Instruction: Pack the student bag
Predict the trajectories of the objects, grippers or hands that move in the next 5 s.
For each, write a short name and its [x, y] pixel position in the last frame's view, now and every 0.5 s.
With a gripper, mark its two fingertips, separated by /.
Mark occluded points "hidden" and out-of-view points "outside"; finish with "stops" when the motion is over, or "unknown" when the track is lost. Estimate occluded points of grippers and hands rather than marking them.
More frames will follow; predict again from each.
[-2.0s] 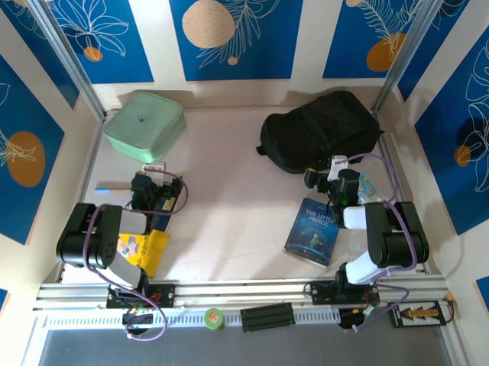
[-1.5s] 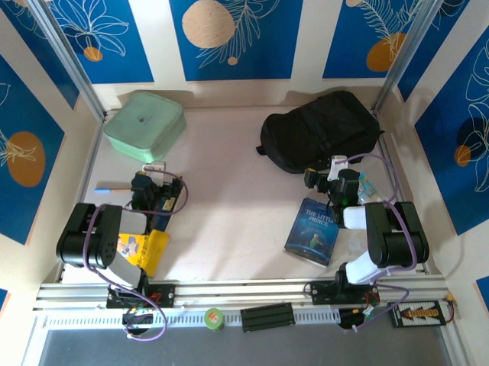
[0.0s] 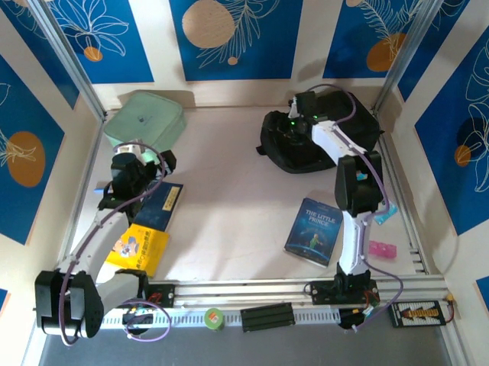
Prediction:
black backpack: [321, 132] [279, 152] [254, 164] [255, 165] [255, 165] [254, 164] [254, 163] [253, 163] [252, 162] [252, 161] [255, 156]
robot's left gripper: [144, 163]/[168, 154] [147, 169]/[170, 159] [165, 160]/[187, 154] [231, 181]/[251, 185] [256, 189]/[269, 194] [263, 196]/[270, 199] [263, 197]/[269, 200] [265, 198]/[266, 199] [260, 197]/[261, 197] [256, 195]/[257, 196] [234, 199]/[234, 199]
robot's right gripper: [266, 125]/[285, 134] [223, 160]/[241, 163] [237, 158]/[252, 163] [284, 181]/[292, 187] [282, 186]/[289, 191] [283, 188]/[284, 190] [281, 187]/[282, 187] [281, 186]/[281, 187] [277, 183]/[283, 188] [277, 181]/[279, 183] [280, 178]/[281, 179]

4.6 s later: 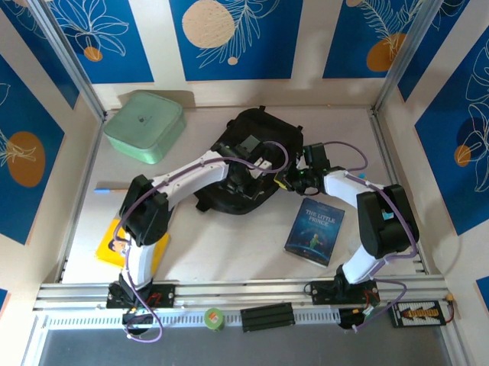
black backpack: [251, 160] [256, 156] [265, 151] stops
robot's left gripper: [253, 196]/[253, 196] [230, 198]/[230, 198] [214, 196]/[215, 196] [237, 179]/[250, 184] [247, 189]/[255, 191] [244, 199]/[251, 202] [233, 201]/[246, 204] [236, 197]/[251, 197] [243, 198]/[255, 198] [245, 200]/[255, 200] [244, 203]/[257, 205]
robot's right gripper: [277, 180]/[279, 181] [280, 177]/[281, 178] [287, 173]/[289, 174] stops

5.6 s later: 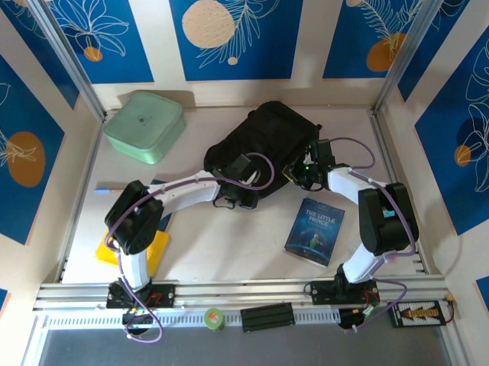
black backpack: [264, 151] [264, 151] [263, 152] [264, 152] [269, 154] [256, 159] [244, 162] [244, 162] [244, 160] stops
robot's left gripper: [248, 202]/[254, 204] [251, 205]/[251, 205] [244, 195]/[244, 195] [233, 193]/[233, 193] [255, 194]/[256, 194] [258, 216]/[258, 216] [276, 198]/[276, 198] [275, 201]/[275, 202] [268, 204]/[268, 204] [241, 202]/[242, 202] [238, 199]/[239, 200]
robot's right gripper: [285, 173]/[287, 175] [285, 173]/[287, 175] [287, 175]/[288, 176] [289, 176]/[290, 176] [292, 176]/[302, 188] [280, 175]/[288, 182] [288, 167]/[301, 181] [283, 184]/[292, 196] [283, 187]/[285, 190] [286, 186]/[288, 188] [285, 170]/[293, 176]

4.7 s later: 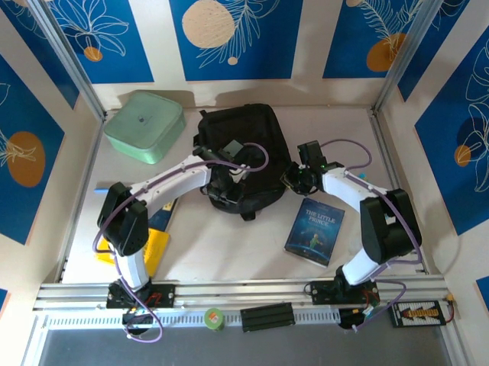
black backpack: [244, 159] [246, 157] [248, 156] [248, 156] [247, 155] [248, 152] [250, 150] stops
robot's left gripper: [233, 201]/[233, 202] [253, 196]/[254, 196] [262, 194]/[263, 194] [242, 199]/[243, 199] [234, 197]/[234, 197] [229, 189]/[229, 190] [232, 188]/[232, 188] [233, 188]/[234, 188] [252, 183]/[253, 184] stops
robot's right gripper: [286, 181]/[288, 183] [287, 168]/[300, 180] [276, 182]/[288, 195] [278, 191]/[283, 196] [280, 192]/[282, 194] [282, 186]/[283, 187] [286, 182]/[287, 183] [287, 181]/[291, 184] [277, 181]/[288, 193] [271, 184]/[279, 193] [272, 181]/[278, 189]

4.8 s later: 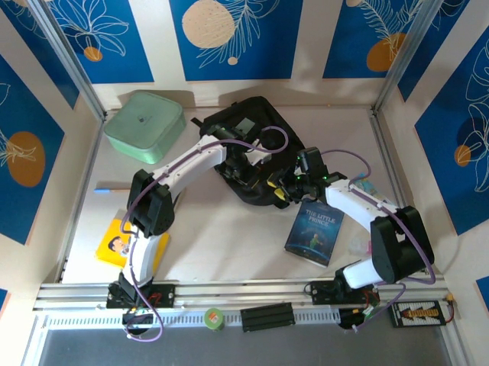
black backpack: [254, 149] [254, 149] [254, 150] [255, 151] [254, 150] [249, 148] [243, 145] stops
navy notebook with yellow label: [157, 206] [157, 206] [157, 206] [157, 206] [157, 206] [157, 206] [157, 206] [158, 206] [165, 207] [191, 208] [191, 208]
robot's left gripper: [252, 185]/[252, 185] [252, 185]/[252, 185] [249, 185]/[250, 185] [243, 190]/[244, 190] [233, 184]/[233, 184] [225, 176]/[225, 177] [191, 162]/[209, 163] [153, 205]/[179, 198] [162, 214]/[183, 204] [192, 217]/[209, 204] [164, 212]/[178, 200]
robot's right gripper: [271, 183]/[277, 191] [273, 180]/[279, 188] [274, 187]/[274, 188] [278, 194]/[278, 195] [282, 194]/[282, 194] [278, 194]/[278, 195] [244, 180]/[245, 181] [235, 181]/[252, 187] [233, 189]/[251, 194] [236, 188]/[252, 193] [207, 200]/[220, 198]

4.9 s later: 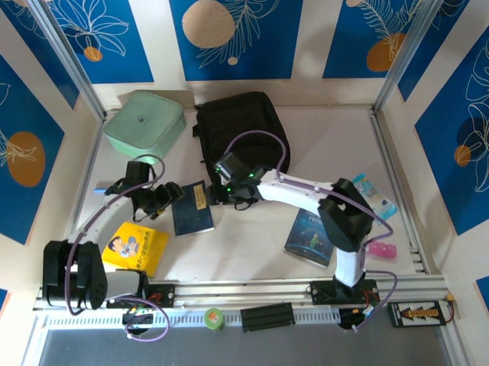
navy notebook with yellow label: [191, 208] [192, 209] [197, 206] [199, 205] [198, 204] [198, 203] [202, 180] [206, 152] [218, 140] [235, 139] [252, 138]
robot's left gripper: [165, 209]/[180, 196] [170, 217]/[182, 208] [180, 217]/[188, 210] [184, 210]/[191, 203] [174, 219]/[184, 211] [184, 212]/[189, 207] [177, 195]/[179, 194] [181, 155]/[183, 154] [223, 142]/[223, 140] [232, 132]/[232, 130] [222, 147]/[226, 136]
robot's right gripper: [212, 199]/[226, 198] [208, 203]/[215, 202] [210, 203]/[217, 203] [213, 202]/[218, 202] [212, 203]/[216, 203] [212, 203]/[216, 203] [216, 206]/[228, 206] [232, 170]/[248, 179] [252, 146]/[256, 166] [249, 134]/[249, 147] [252, 142]/[252, 144]

